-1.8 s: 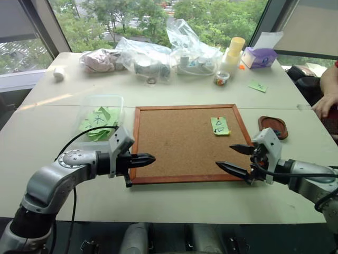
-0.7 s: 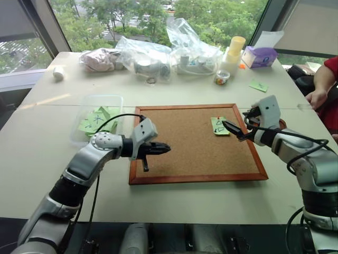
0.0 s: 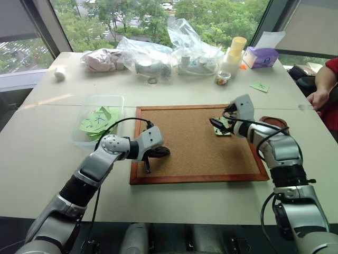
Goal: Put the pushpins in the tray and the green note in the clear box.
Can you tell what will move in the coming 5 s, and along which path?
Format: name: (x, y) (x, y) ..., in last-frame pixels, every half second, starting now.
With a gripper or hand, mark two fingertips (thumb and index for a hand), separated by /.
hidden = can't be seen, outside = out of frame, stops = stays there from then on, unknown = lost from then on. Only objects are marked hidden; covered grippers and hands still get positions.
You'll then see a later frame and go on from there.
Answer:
red pushpin: (219, 118) (219, 118) (223, 114) (234, 114) (257, 118) (266, 119) stops
left gripper: (171, 153)/(169, 151) (171, 153)/(169, 151) (171, 153)/(169, 151) (170, 154)/(168, 151) (168, 154)/(167, 152) (164, 154)/(163, 152) (160, 154)/(158, 152) stops
right gripper: (209, 120)/(225, 110) (217, 120)/(220, 116) (221, 116)/(224, 113) (233, 116)/(236, 113) (255, 121)/(258, 117) (264, 122)/(272, 117) (265, 118)/(278, 117) (255, 120)/(266, 121) (235, 128)/(245, 127) (229, 132)/(233, 130) (250, 129)/(253, 127)

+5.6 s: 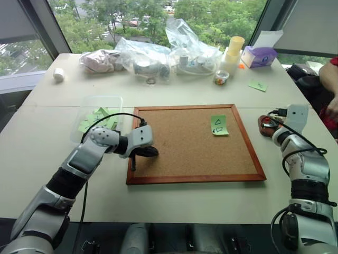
black pushpin: (213, 130) (213, 130) (213, 130) (213, 130) (212, 130) (211, 125) (209, 119) (200, 121) (196, 124) (195, 117) (218, 120)
green note with drawn shapes: (219, 125) (219, 125) (219, 125) (219, 125) (218, 125) (218, 119) (218, 112) (207, 112) (203, 114) (199, 118) (194, 121)
left gripper: (159, 153)/(157, 151) (159, 153)/(157, 151) (159, 153)/(157, 151) (158, 153)/(157, 151) (158, 153)/(156, 151) (166, 129)/(160, 126) (177, 99)/(166, 95) (201, 100)/(194, 98) (213, 109)/(209, 107) (209, 116)/(206, 114) (204, 119)/(201, 116)
right gripper: (275, 125)/(278, 123) (252, 128)/(259, 123) (223, 131)/(236, 124) (199, 135)/(216, 126) (208, 132)/(214, 128) (209, 126)/(212, 124) (207, 119)/(210, 118) (197, 121)/(200, 119) (194, 124)/(196, 122) (193, 118)/(195, 116) (216, 120)/(219, 117)
human hand: (326, 113)/(331, 118) outside outside (314, 112)/(321, 128) (321, 118)/(328, 131) (324, 122)/(330, 132) (325, 124)/(331, 133) (328, 115)/(334, 122) (329, 103)/(336, 110) (328, 101)/(336, 108) (329, 108)/(336, 116)

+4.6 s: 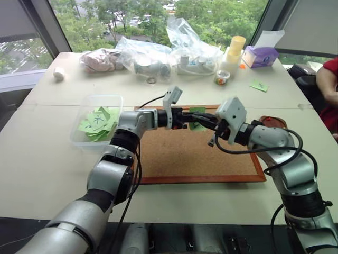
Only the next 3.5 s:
black pushpin: (194, 116) (225, 121) (255, 125) (267, 129) (267, 129) (267, 129) hidden hidden
green note with drawn shapes: (198, 119) (193, 121) (188, 123) (185, 123) (179, 118) (164, 106) (76, 101) (91, 124)
left gripper: (208, 117)/(205, 115) (203, 119)/(200, 117) (198, 121)/(195, 118) (194, 121)/(191, 119) (187, 115)/(184, 113) (171, 102)/(168, 100) (76, 99)/(73, 98) (89, 106)/(59, 108)
right gripper: (192, 116)/(195, 114) (222, 120)/(225, 118) (253, 124)/(256, 122) (264, 123)/(271, 121) (265, 112)/(279, 115) (262, 104)/(284, 108) (183, 144)/(191, 122) (183, 147)/(191, 124)
human hand: (327, 101)/(336, 107) (330, 110)/(336, 118) (332, 120)/(336, 129) (327, 124)/(333, 132) (323, 119)/(328, 129) (319, 116)/(324, 126) (321, 121)/(330, 133) (320, 120)/(327, 132)

